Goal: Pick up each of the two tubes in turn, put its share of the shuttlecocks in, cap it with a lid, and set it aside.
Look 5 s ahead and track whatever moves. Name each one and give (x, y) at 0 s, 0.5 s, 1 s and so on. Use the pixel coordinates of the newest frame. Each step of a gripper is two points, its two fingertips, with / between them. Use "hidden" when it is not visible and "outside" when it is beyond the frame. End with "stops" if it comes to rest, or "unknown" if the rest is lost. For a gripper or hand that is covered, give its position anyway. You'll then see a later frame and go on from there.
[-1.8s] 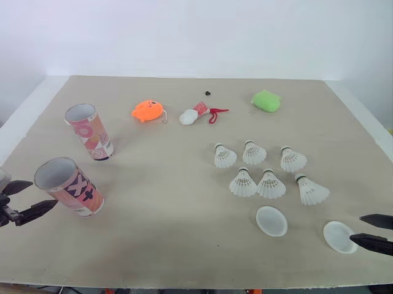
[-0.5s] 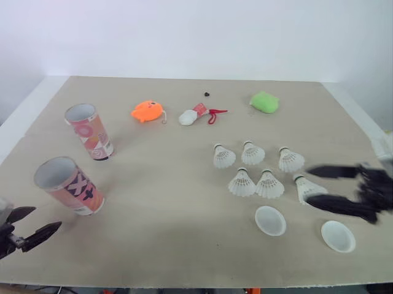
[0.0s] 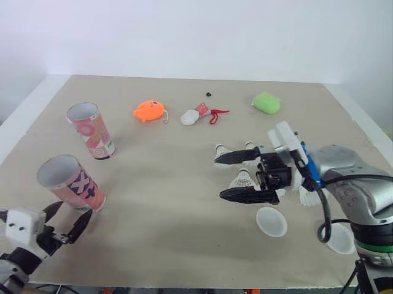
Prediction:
pink tube with dark crosses: (74, 186) (69, 179) (71, 173) (98, 174) (115, 171) (129, 168) (130, 167) (131, 166) (132, 166) (133, 165) (133, 169)
white shuttlecock: (243, 183) (243, 183) (244, 183) (243, 183) (244, 181) (245, 179) (247, 178) (248, 176) (246, 174) (244, 172) (241, 170)
white shuttlecock: (224, 156) (224, 156) (224, 156) (224, 156) (225, 156) (225, 156) (224, 155) (223, 155) (222, 155) (220, 155) (204, 151)
white shuttlecock: (270, 185) (270, 185) (270, 185) (270, 185) (274, 185) (278, 185) (278, 184) (279, 182) (280, 182) (281, 182) (285, 181)
left gripper: (63, 201)/(93, 209) (71, 186)/(101, 189) (74, 179)/(103, 183) (92, 181)/(115, 194) (105, 180)/(123, 195) (116, 179)/(130, 195) (117, 178)/(132, 194) (118, 178)/(133, 194) (119, 177)/(135, 193) (120, 176)/(136, 193) (120, 180)/(134, 197)
right gripper: (219, 195)/(214, 161) (194, 193)/(192, 162) (191, 190)/(193, 159) (220, 208)/(231, 179) (218, 198)/(237, 179) (218, 190)/(242, 179) (220, 186)/(244, 178) (223, 182)/(246, 176) (227, 177)/(247, 174) (232, 173)/(249, 171) (232, 172)/(243, 170)

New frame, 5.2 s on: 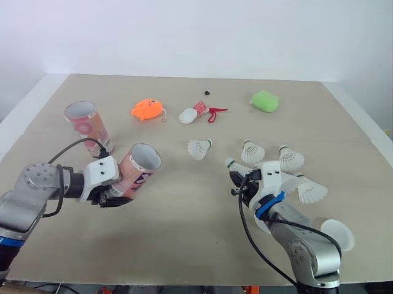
pink tube with dark crosses: (133, 172) (140, 171) (137, 171) (122, 180) (116, 186) (118, 186) (123, 183) (124, 182) (123, 183) (126, 178) (130, 175)
pink tube with circle pattern: (90, 130) (93, 130) (87, 132) (76, 135) (67, 138) (70, 137) (76, 136) (77, 135) (76, 135) (73, 134) (77, 133)
white shuttlecock: (239, 169) (176, 153) (152, 159) hidden hidden hidden hidden hidden hidden hidden hidden
white shuttlecock: (199, 149) (193, 140) (189, 137) (186, 136) hidden (182, 135) hidden hidden (193, 129) (161, 149) (145, 159)
white shuttlecock: (285, 181) hidden hidden hidden (268, 176) (269, 177) (273, 178) (274, 178) (274, 178) (275, 178) (278, 179)
white shuttlecock: (252, 152) (252, 152) (249, 151) hidden (236, 150) (238, 150) (241, 150) (242, 150) (242, 150) (243, 149) (246, 150)
white round lid: (270, 219) (269, 217) (265, 216) (259, 216) (254, 216) hidden hidden hidden hidden (261, 219) (263, 219)
left gripper: (120, 183)/(133, 200) (124, 179)/(135, 196) (120, 180)/(131, 197) (107, 189)/(122, 207) (100, 197)/(116, 215) (103, 197)/(119, 214) (107, 194)/(122, 211) (108, 193)/(123, 210) (107, 194)/(122, 211) (110, 187)/(122, 204) (113, 184)/(123, 200)
right gripper: (230, 171)/(241, 170) (170, 162)/(178, 157) (156, 173)/(158, 151) (154, 152)/(167, 128) (149, 147)/(169, 133) (156, 155)/(177, 139) (180, 149)/(197, 137) (185, 140)/(200, 129) (185, 130)/(195, 126) (156, 158)/(162, 150) (156, 170)/(162, 152)

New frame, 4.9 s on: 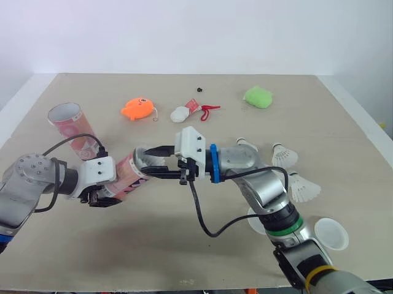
pink tube with dark crosses: (130, 175) (133, 175) (138, 173) (139, 174) (137, 175) (138, 175) (142, 173) (141, 174) (141, 175) (141, 175) (163, 153)
pink tube with circle pattern: (76, 133) (81, 134) (90, 133) (90, 134) (89, 134) (88, 134) (88, 133) (87, 134) (86, 134) (87, 134) (91, 131)
white shuttlecock: (278, 179) (278, 180) (281, 181) (281, 181) (273, 175) (227, 170) (164, 160) (153, 164) hidden (151, 165) (168, 141)
white shuttlecock: (246, 150) (247, 151) (250, 153) (250, 153) (250, 153) (248, 152) (250, 152) (248, 152) (248, 152) hidden (255, 153)
white round lid: (263, 219) (263, 219) (267, 219) (267, 219) (268, 220) (266, 219) (267, 222) (265, 221) (265, 221) (266, 221) (270, 223)
left gripper: (112, 184)/(123, 200) (115, 183)/(126, 200) (120, 182)/(131, 198) (121, 183)/(131, 199) (120, 183)/(130, 200) (121, 183)/(132, 200) (125, 182)/(136, 198) (124, 183)/(134, 199) (124, 183)/(134, 199) (124, 183)/(135, 199) (150, 166)/(168, 179)
right gripper: (140, 170)/(142, 153) (219, 169)/(243, 150) (263, 189)/(295, 181) (262, 183)/(283, 182) (265, 178)/(277, 179) (225, 179)/(235, 178) (169, 167)/(175, 160) (162, 146)/(161, 140) (142, 171)/(141, 165) (145, 159)/(144, 154) (212, 178)/(208, 163)

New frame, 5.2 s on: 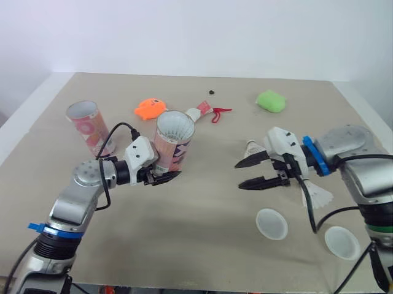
pink tube with dark crosses: (172, 145) (186, 158) (190, 166) (192, 168) (195, 169) (196, 169) stops
white shuttlecock: (174, 132) (186, 145) (190, 154) (192, 156) (195, 158) hidden hidden hidden hidden hidden hidden
white round lid: (271, 224) (268, 219) (264, 215) (235, 180) (198, 140) (195, 151) (198, 150) (200, 152) stops
left gripper: (161, 159)/(182, 171) (179, 169)/(203, 178) (183, 175)/(207, 183) (185, 177)/(209, 184) (187, 178)/(211, 186) stops
right gripper: (238, 186)/(234, 167) (262, 217)/(255, 190) (257, 213)/(254, 197) (226, 169)/(227, 164) (189, 128)/(190, 123) (186, 142)/(187, 137) (189, 142)/(189, 137) (191, 143)/(190, 139) (193, 149)/(188, 133) (196, 155)/(187, 129) (195, 157)/(190, 142)

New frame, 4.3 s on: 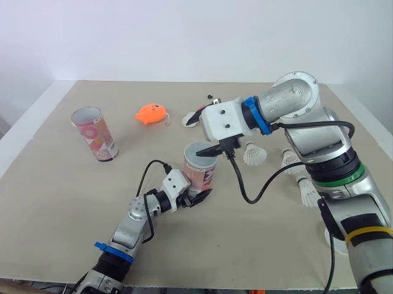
pink tube with dark crosses: (200, 170) (199, 170) (199, 170) (198, 171) (188, 168) (191, 167) (187, 165) (221, 146) (312, 139) (387, 161) (391, 177)
pink tube with circle pattern: (96, 135) (96, 136) (96, 136) (95, 136) (91, 135) (91, 132) (91, 132) (97, 130) (100, 129) (99, 131) (98, 132)
white round lid: (200, 155) (200, 154) (199, 154) (198, 155) (188, 149) (193, 149) (188, 149) (229, 127) (263, 110) hidden hidden
left gripper: (189, 181)/(212, 189) (188, 180)/(212, 188) (188, 180)/(212, 188) (186, 179)/(212, 190) (172, 175)/(184, 198) (166, 166)/(175, 191) (170, 170)/(180, 194) (174, 139)/(186, 165) (216, 125)/(230, 155) (261, 143)/(276, 174) (256, 147)/(270, 177)
right gripper: (196, 154)/(186, 125) (195, 156)/(189, 138) (194, 158)/(191, 151) (188, 155)/(189, 148) (218, 161)/(223, 128) (190, 199)/(202, 176) (178, 192)/(196, 172) (200, 170)/(223, 157) (282, 156)/(309, 150) (357, 167)/(384, 163) (361, 182)/(390, 178)

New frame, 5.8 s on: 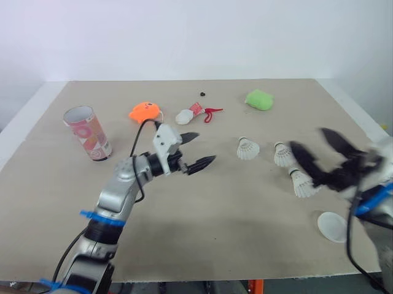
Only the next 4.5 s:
pink tube with circle pattern: (89, 135) (93, 131) (96, 129) (99, 127) (114, 139) (131, 153) (148, 168) (152, 171) stops
white shuttlecock: (247, 149) (253, 150) (257, 151) (258, 151) (256, 150) (254, 149) (252, 148) (230, 152) (203, 156) (176, 161)
left gripper: (200, 134)/(216, 156) (137, 147)/(162, 156) (88, 152)/(118, 150) (95, 140)/(122, 137) (107, 149)/(129, 151) (120, 161)/(136, 170) (133, 174)/(143, 190) (136, 177)/(145, 194) stops
right gripper: (290, 143)/(321, 128) (229, 157)/(248, 137) (181, 168)/(191, 144) (180, 163)/(192, 141) (192, 158)/(208, 141) (209, 152)/(227, 141) (225, 146)/(247, 141) (212, 152)/(229, 148) (191, 162)/(203, 156) (170, 171)/(176, 165)

